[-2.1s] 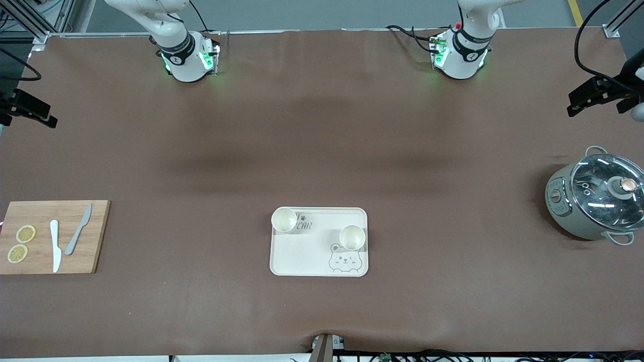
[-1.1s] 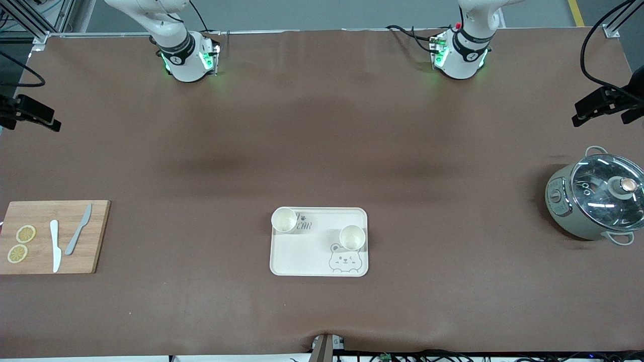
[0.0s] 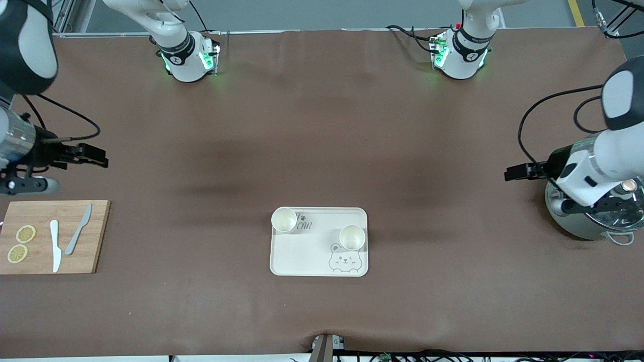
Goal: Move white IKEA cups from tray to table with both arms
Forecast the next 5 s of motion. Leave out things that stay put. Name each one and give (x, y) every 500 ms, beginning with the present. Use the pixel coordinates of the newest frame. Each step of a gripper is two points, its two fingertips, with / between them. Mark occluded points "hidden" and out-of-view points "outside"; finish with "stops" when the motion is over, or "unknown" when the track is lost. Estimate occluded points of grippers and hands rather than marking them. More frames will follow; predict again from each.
white cup: (284, 219) (284, 219) (284, 219) (284, 219) (284, 219) (284, 219) (284, 219) (284, 219) (284, 219) (283, 220) (269, 223)
white cup: (351, 237) (351, 237) (351, 237) (351, 237) (353, 237) (355, 237) (379, 244) (433, 247) (465, 226) (465, 205) (463, 200)
robot's left gripper: (507, 177)/(541, 175) (454, 190)/(487, 184) (402, 216)/(432, 209) (361, 229)/(386, 223) (358, 234)/(377, 229) (360, 232)/(363, 231) (374, 245)/(375, 244) (454, 247)/(455, 247) (471, 221)/(472, 220) (473, 199)/(474, 199) (469, 197)/(470, 197)
robot's right gripper: (67, 165)/(105, 163) (79, 173)/(113, 175) (86, 170)/(117, 182) (91, 197)/(120, 209) (109, 217)/(132, 230) (156, 232)/(177, 248) (221, 220)/(239, 241) (256, 199)/(273, 220) (274, 199)/(288, 217) (281, 213)/(282, 215) (269, 214)/(269, 215)

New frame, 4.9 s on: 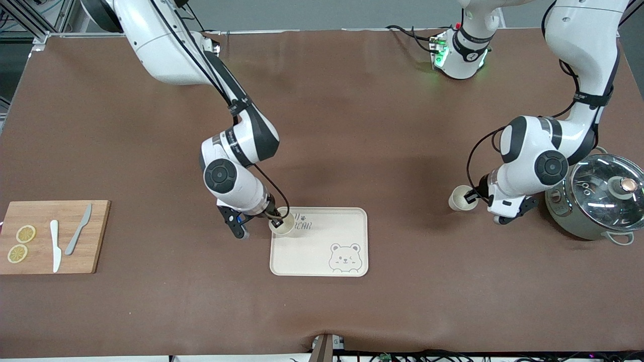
white cup: (282, 222) (236, 224) (189, 215) (142, 206) (140, 204) stops
robot's left gripper: (470, 195)/(471, 195) (467, 204)/(469, 203) (471, 213)/(486, 203) (501, 212)/(526, 195) (540, 202)/(570, 188) (565, 188)/(599, 177) (586, 158)/(626, 148) (572, 115)/(616, 109) (564, 106)/(607, 101) (560, 106)/(603, 102) (557, 107)/(600, 103)
robot's right gripper: (278, 215)/(278, 216) (231, 216)/(231, 216) (179, 210)/(179, 211) (127, 200)/(128, 200) (136, 200)/(137, 200) (133, 200)/(136, 201) (113, 200)/(134, 202) (91, 218)/(122, 215) (41, 190)/(83, 185) (33, 146)/(72, 145) (34, 141)/(75, 138)

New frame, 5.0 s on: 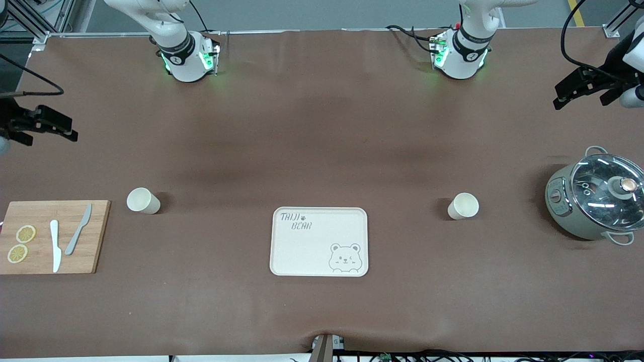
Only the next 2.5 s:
robot's right gripper: (34, 141)/(75, 138) (37, 127)/(77, 124) (18, 119)/(58, 121) (20, 119)/(60, 121) (23, 116)/(63, 118) (24, 115)/(64, 118)

